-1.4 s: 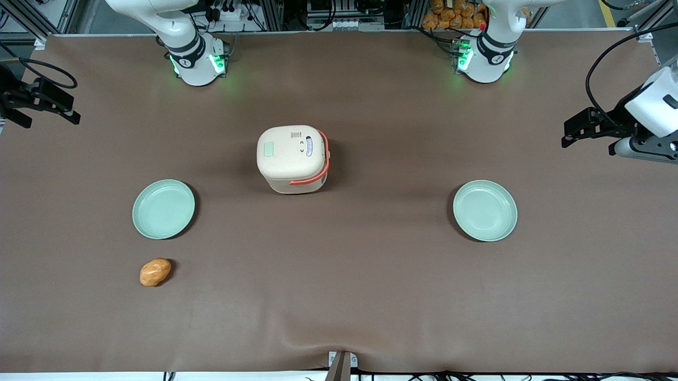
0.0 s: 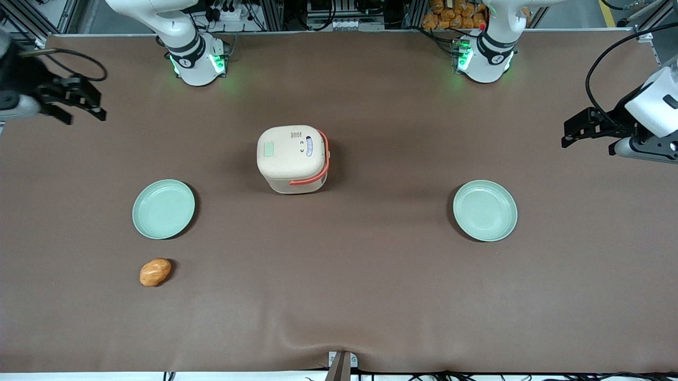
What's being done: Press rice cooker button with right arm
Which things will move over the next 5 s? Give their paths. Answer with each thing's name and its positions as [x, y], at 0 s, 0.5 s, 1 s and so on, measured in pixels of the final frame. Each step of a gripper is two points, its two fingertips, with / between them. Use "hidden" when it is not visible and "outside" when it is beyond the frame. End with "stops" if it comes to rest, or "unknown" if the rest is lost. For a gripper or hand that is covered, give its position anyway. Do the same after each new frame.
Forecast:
gripper: [72, 121]/[105, 116] [165, 113]/[166, 112] [217, 128]/[218, 128] [238, 138]/[238, 138] [257, 144]/[257, 144] [260, 148]/[261, 148] [262, 150]/[263, 150] [264, 152]/[264, 152] [266, 148]/[266, 148] stops

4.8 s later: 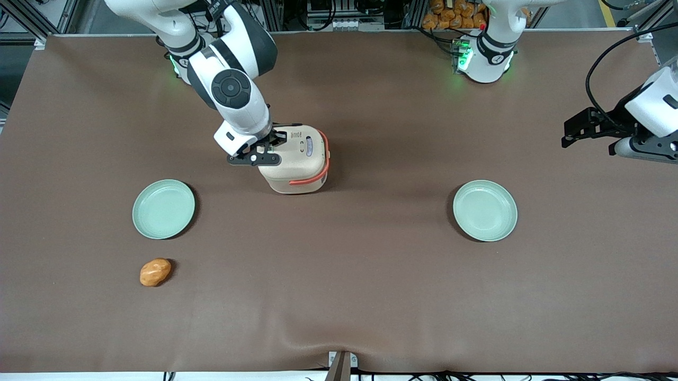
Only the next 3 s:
gripper: [267, 147]/[268, 147] [268, 147]/[268, 147] [243, 120]/[247, 120] [115, 113]/[151, 112] [18, 113]/[65, 112] [34, 129]/[79, 128] [31, 128]/[76, 127]

